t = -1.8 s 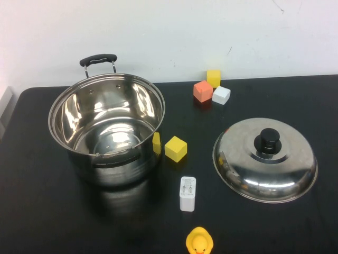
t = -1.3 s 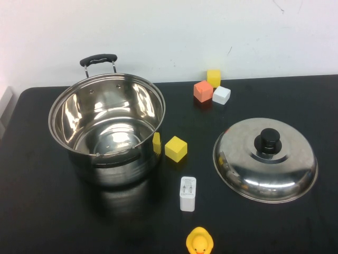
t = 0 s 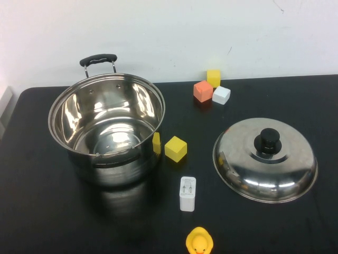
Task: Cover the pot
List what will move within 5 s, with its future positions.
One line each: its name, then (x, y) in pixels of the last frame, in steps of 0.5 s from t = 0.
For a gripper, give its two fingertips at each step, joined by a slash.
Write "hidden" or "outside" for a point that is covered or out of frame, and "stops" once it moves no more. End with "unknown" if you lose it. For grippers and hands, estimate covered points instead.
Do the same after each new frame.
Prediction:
steel pot lid with black knob: (265, 160) (265, 160) (265, 160) (264, 158) (249, 105) (146, 68) (116, 89) (112, 98) (106, 105) (104, 110) (108, 110)
robot's right gripper: outside (284, 89)/(319, 78) (253, 128)/(279, 120) (256, 134)/(272, 130) (243, 71)/(260, 65) (125, 34)/(141, 23) (99, 58)/(113, 50) (91, 74)/(105, 64) (86, 78)/(99, 68) (85, 85)/(99, 76) (89, 85)/(102, 75)

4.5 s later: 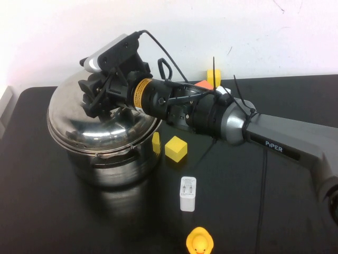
robot's right gripper: (85, 85)/(99, 76) (89, 85)/(102, 75) (86, 84)/(100, 75) (87, 87)/(101, 77) (89, 87)/(102, 77) (85, 41)/(95, 31) outside outside outside outside outside

